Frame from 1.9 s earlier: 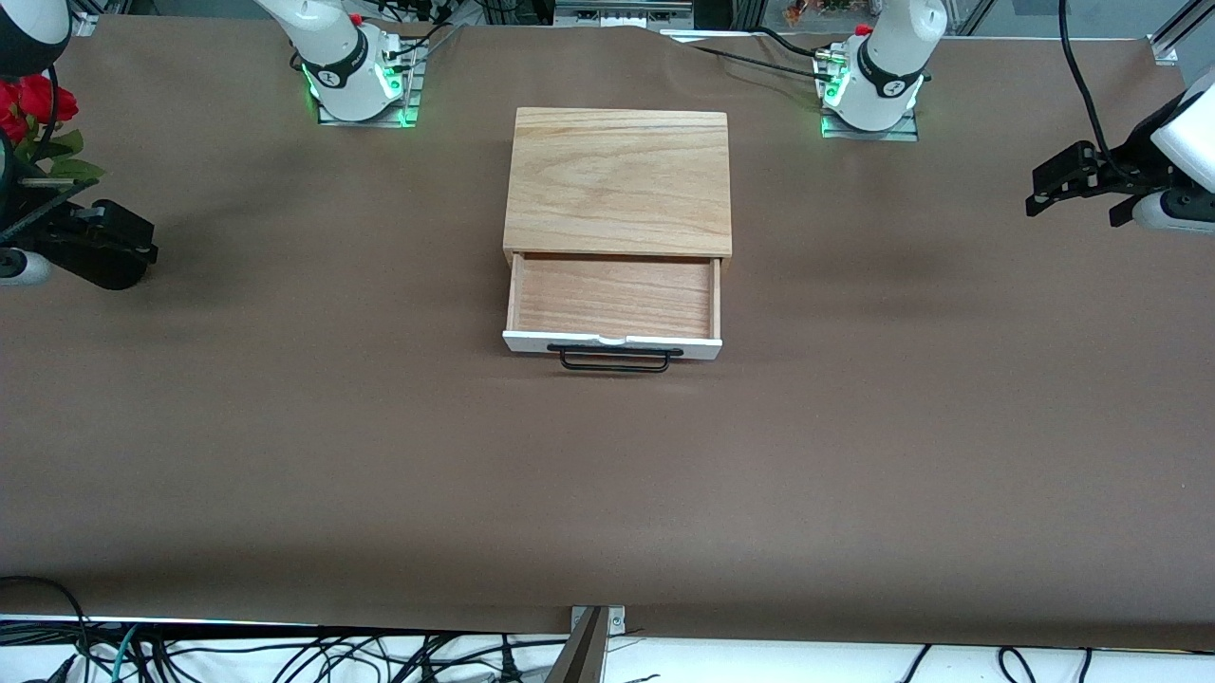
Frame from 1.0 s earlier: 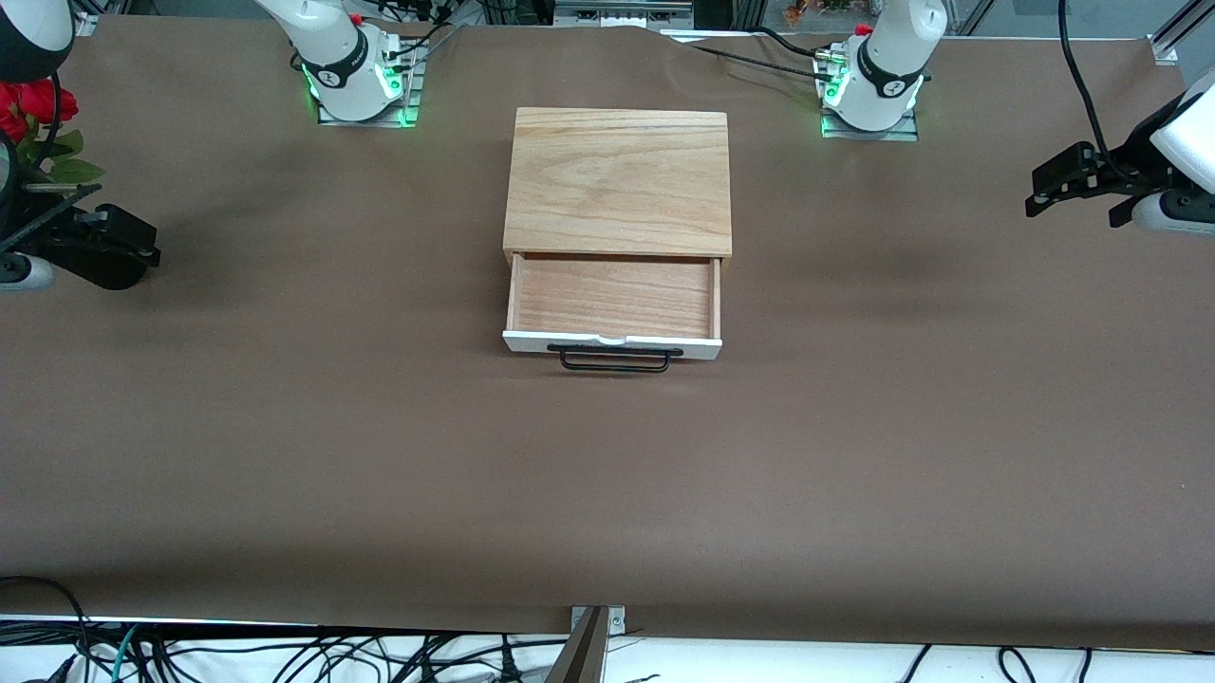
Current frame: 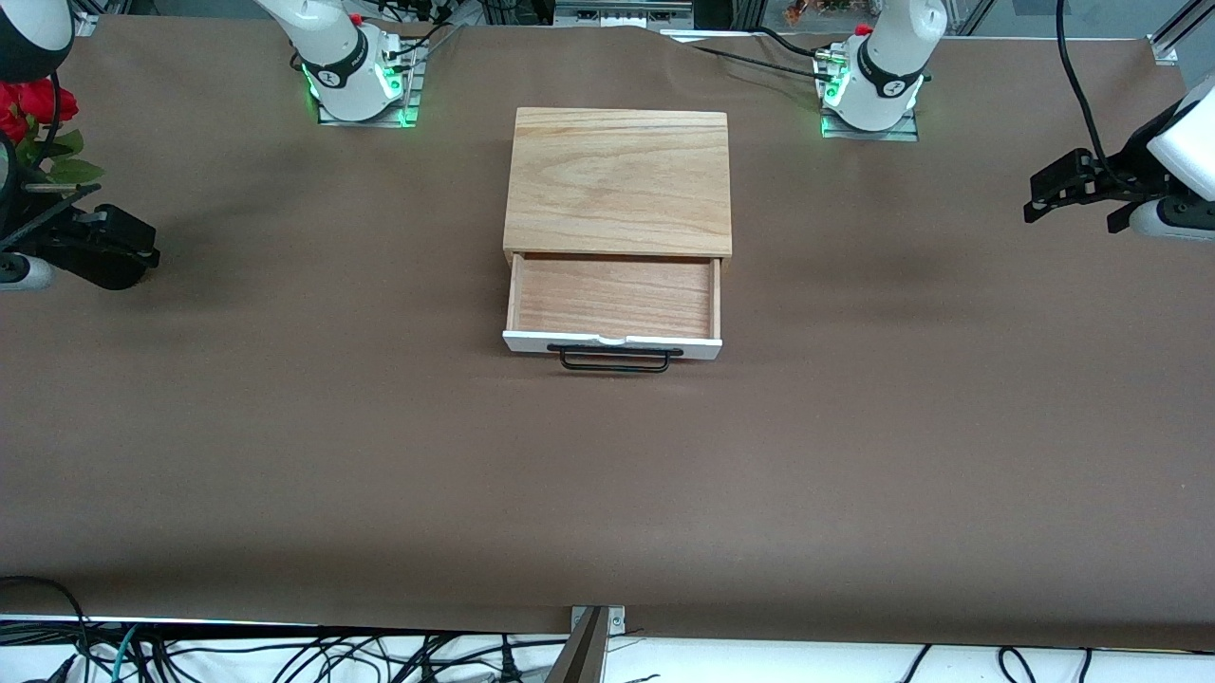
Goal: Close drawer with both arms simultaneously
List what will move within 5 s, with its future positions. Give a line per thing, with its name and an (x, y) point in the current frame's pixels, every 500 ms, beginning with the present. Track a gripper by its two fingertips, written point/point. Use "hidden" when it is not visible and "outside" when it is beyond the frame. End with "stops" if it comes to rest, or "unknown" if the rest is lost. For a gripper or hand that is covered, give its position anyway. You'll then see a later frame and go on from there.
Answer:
robot's left gripper: (1028, 215)/(1105, 223) (1027, 216)/(1104, 224) (1027, 217)/(1104, 225) (1009, 237)/(1082, 247) (985, 253)/(1055, 265) (891, 249)/(951, 269) (803, 294)/(855, 314) (729, 339)/(779, 349) (681, 352)/(727, 358) (661, 352)/(706, 356) (653, 344)/(696, 348)
robot's right gripper: (75, 263)/(154, 261) (75, 263)/(153, 261) (76, 266)/(155, 264) (82, 273)/(160, 271) (136, 290)/(204, 285) (264, 343)/(324, 329) (397, 372)/(451, 350) (456, 366)/(505, 344) (486, 368)/(533, 346) (503, 369)/(549, 346) (520, 358)/(566, 334)

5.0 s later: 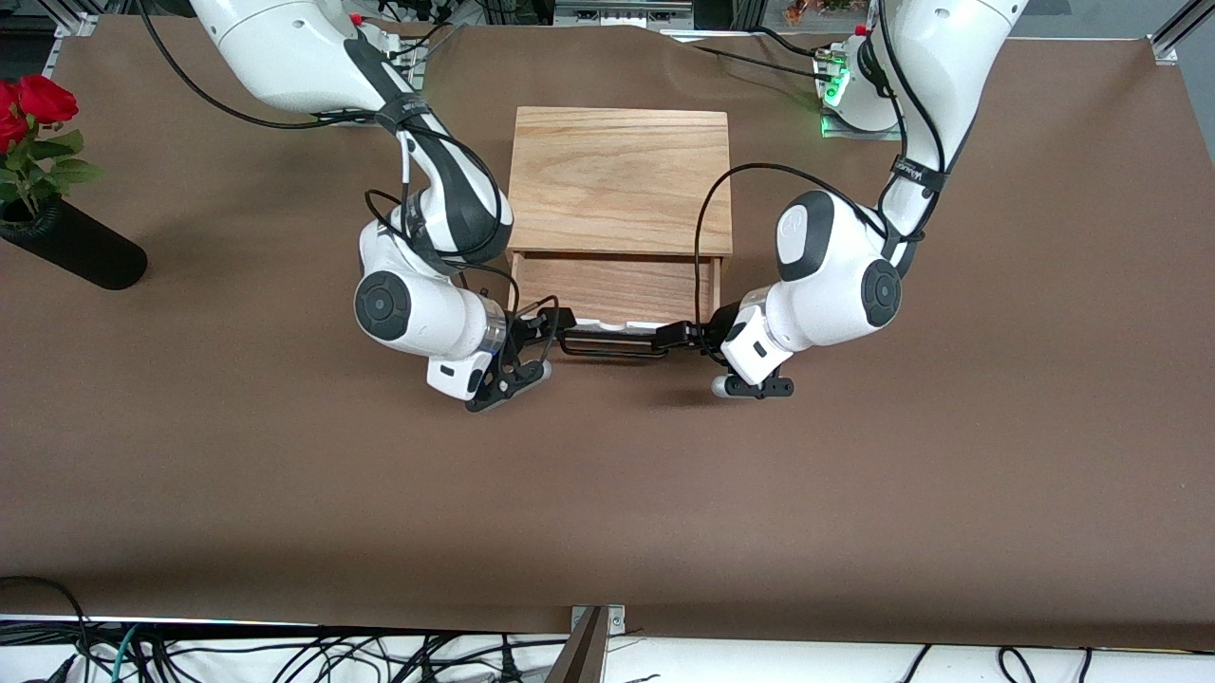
white-front wooden drawer: (615, 281) (615, 260) (615, 241) (616, 226) (617, 211) stops
robot's left gripper: (653, 345)/(696, 348) (655, 317)/(698, 321) (657, 298)/(701, 302) (660, 282)/(703, 287) (666, 260)/(710, 266) (688, 264)/(732, 269) (766, 306)/(815, 310) (835, 302)/(892, 308) (836, 273)/(902, 286) (969, 271)/(1045, 271) (1022, 272)/(1098, 265)
robot's right gripper: (519, 359)/(565, 335) (537, 342)/(582, 315) (540, 324)/(583, 297) (540, 307)/(583, 279) (537, 286)/(578, 257) (533, 285)/(575, 257) (516, 317)/(560, 289) (426, 369)/(480, 342) (251, 374)/(321, 358) (146, 360)/(224, 352) (45, 313)/(129, 310)

